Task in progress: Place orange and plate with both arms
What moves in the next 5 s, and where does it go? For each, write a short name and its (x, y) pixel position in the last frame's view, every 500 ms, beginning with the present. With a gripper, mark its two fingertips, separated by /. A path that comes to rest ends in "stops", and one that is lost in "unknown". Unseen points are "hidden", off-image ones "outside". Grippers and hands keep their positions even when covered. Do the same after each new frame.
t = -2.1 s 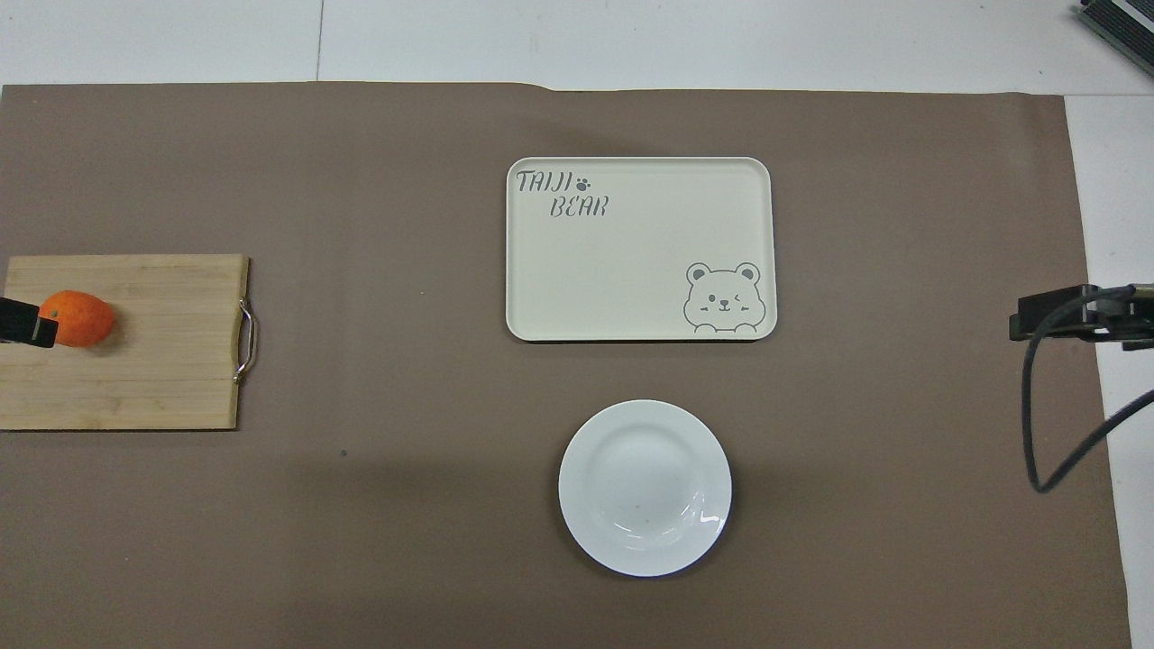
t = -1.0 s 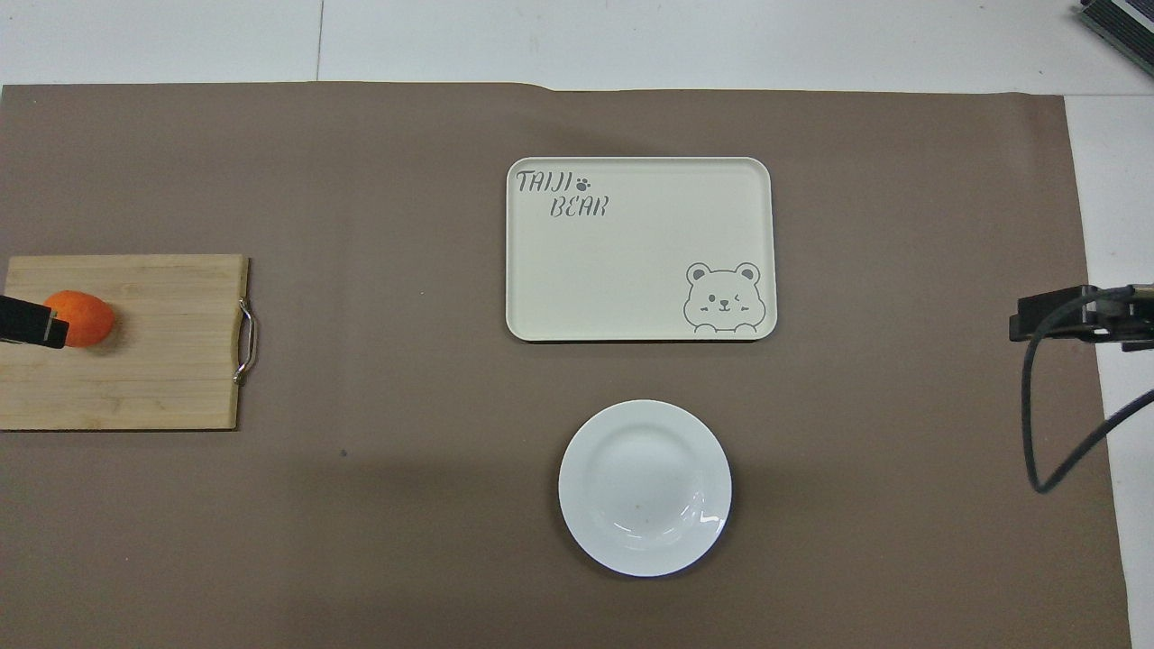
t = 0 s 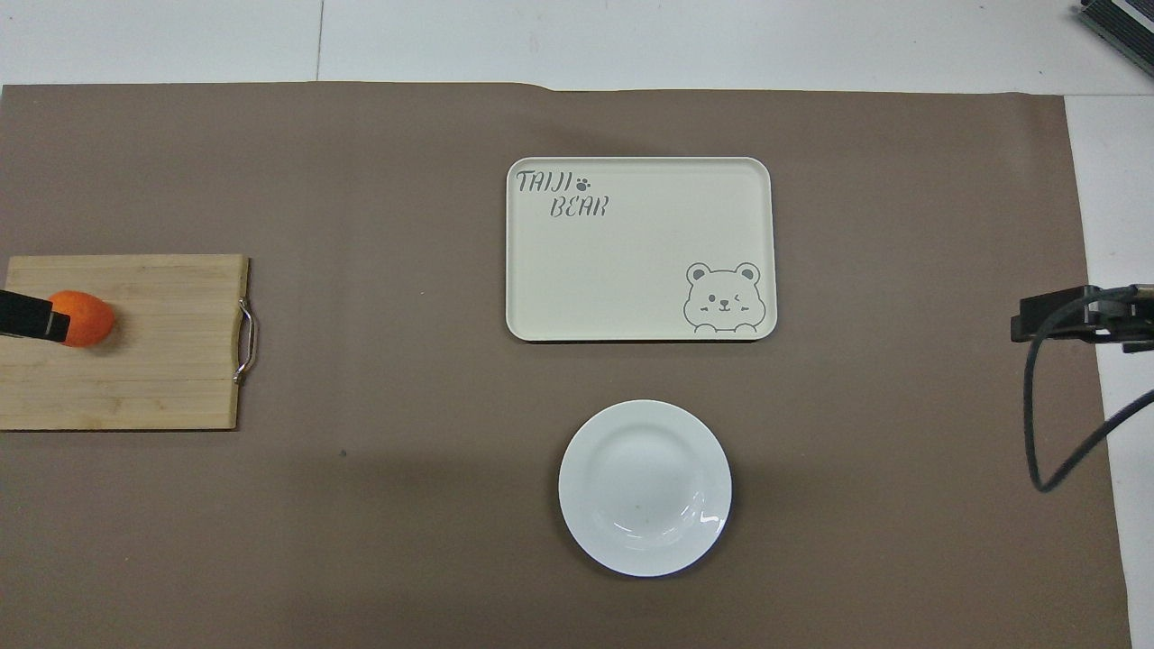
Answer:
orange: (76, 319) (76, 319) (76, 319) (76, 319) (76, 319) (75, 308) (73, 294) (192, 288) (309, 297) hidden hidden
robot's left gripper: (21, 295)/outside (14, 302)/outside (18, 316)/outside (69, 320)/outside (96, 320)/(29, 310) (95, 304)/(41, 294) (104, 289)/(48, 273) (223, 282)/(165, 269) (424, 321)/(368, 309) (589, 386)/(533, 377) (670, 461)/(614, 451)

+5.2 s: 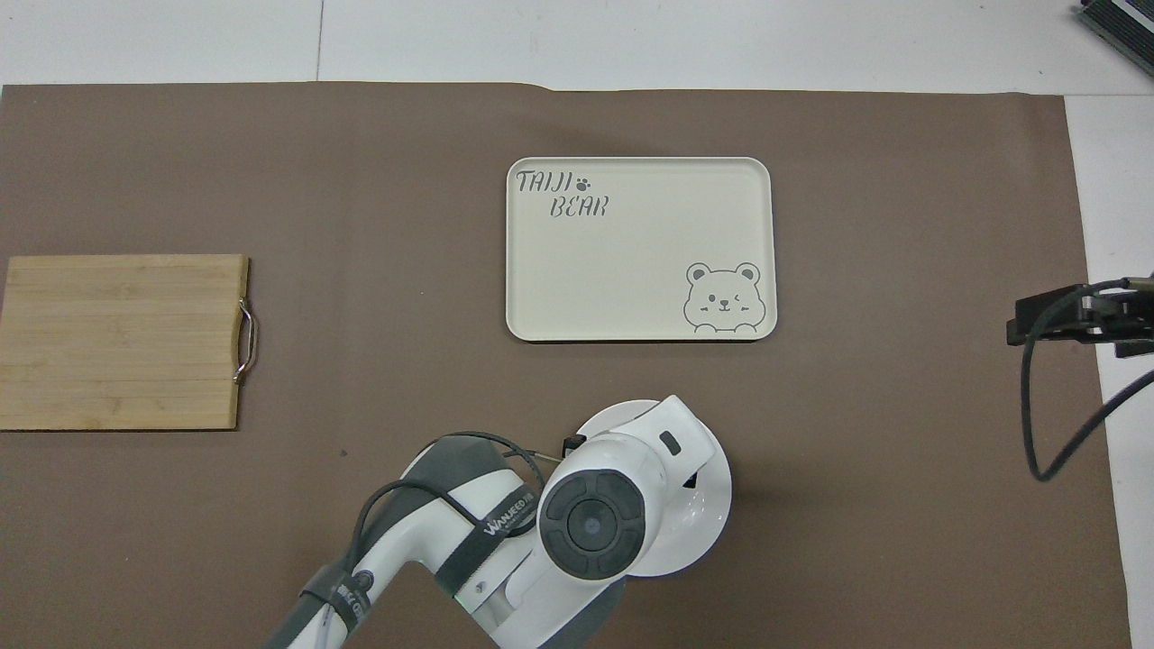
robot's left gripper: (672, 471)/(617, 461) (680, 472)/(626, 463) (680, 482)/(615, 471) (634, 434)/(563, 431) (500, 360)/(427, 359) (301, 303)/(223, 296) (131, 254)/(29, 245) (80, 249)/outside (65, 270)/outside (67, 286)/outside (64, 292)/outside
robot's right gripper: (1118, 347)/(1016, 334) (1118, 347)/(1016, 334) (1118, 347)/(1016, 334) (1118, 347)/(1016, 334) (1118, 347)/(1016, 334) (1117, 348)/(1015, 336) (1096, 339)/(998, 340) (939, 361)/(868, 358) (803, 416)/(749, 414) (755, 456)/(711, 456) (733, 476)/(693, 472)

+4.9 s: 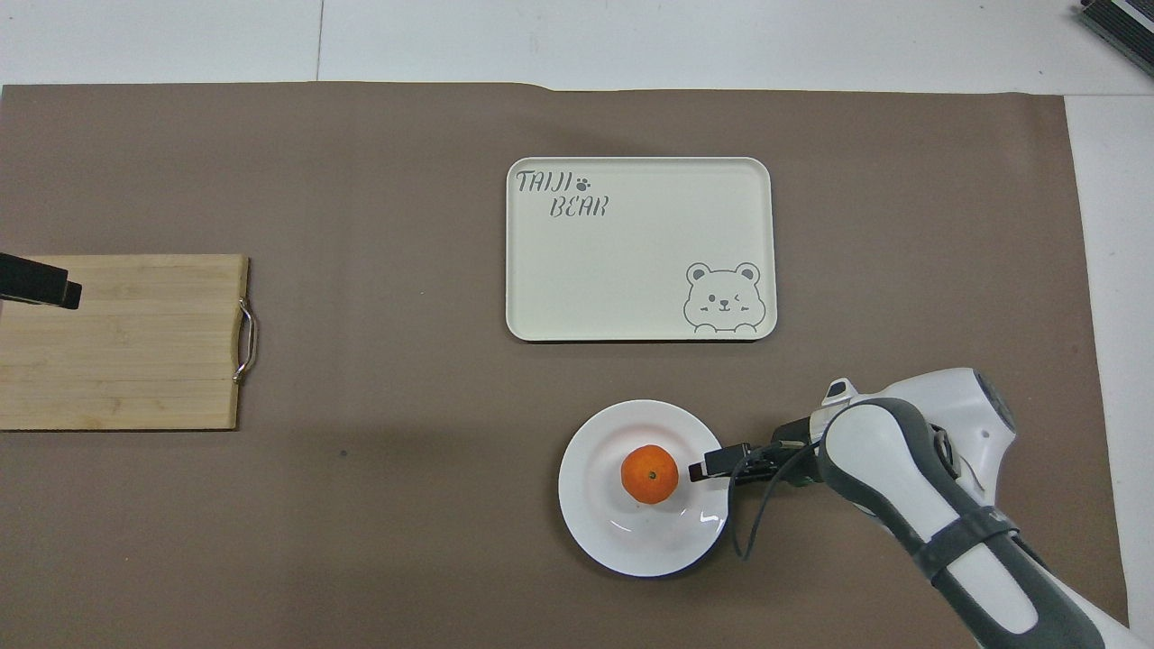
orange: (649, 474) (649, 474) (637, 472) (626, 445) (611, 379) (606, 315) (615, 271) (624, 230) (633, 219) (633, 238) (635, 241)
white round plate: (646, 487) (644, 487) (636, 486) (627, 460) (611, 397) (608, 332) (615, 288) (623, 248) (631, 235) (631, 254) (633, 258)
robot's right gripper: (734, 474)/(694, 471) (715, 497)/(687, 495) (699, 498)/(695, 498) (700, 475)/(699, 476) (685, 419)/(683, 419) (675, 354)/(674, 353) (695, 295)/(693, 294) (688, 271)/(687, 270) (695, 264)/(693, 263) (694, 276)/(693, 275) (713, 288)/(698, 280)

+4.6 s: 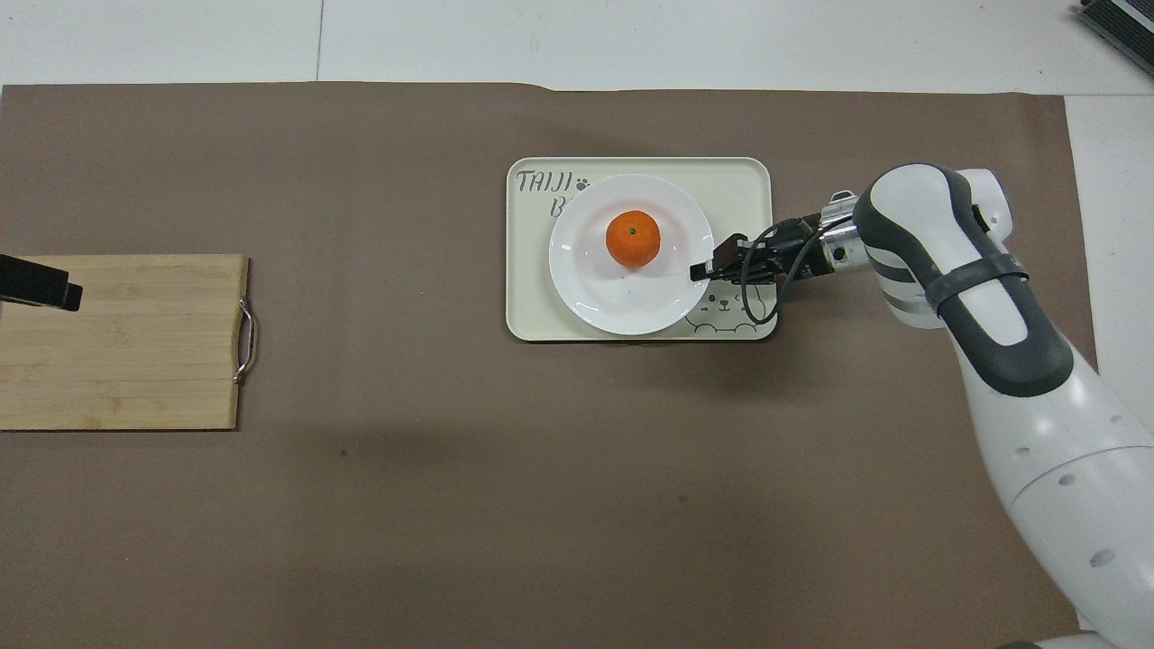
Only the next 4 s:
robot's right gripper: (694, 277)/(692, 276) (720, 288)/(701, 279) (792, 268)/(752, 262) (873, 246)/(807, 250) (989, 243)/(912, 240) (1127, 300)/(1029, 292) (1139, 314)/(1037, 307) outside/(1055, 308) outside/(1052, 332)

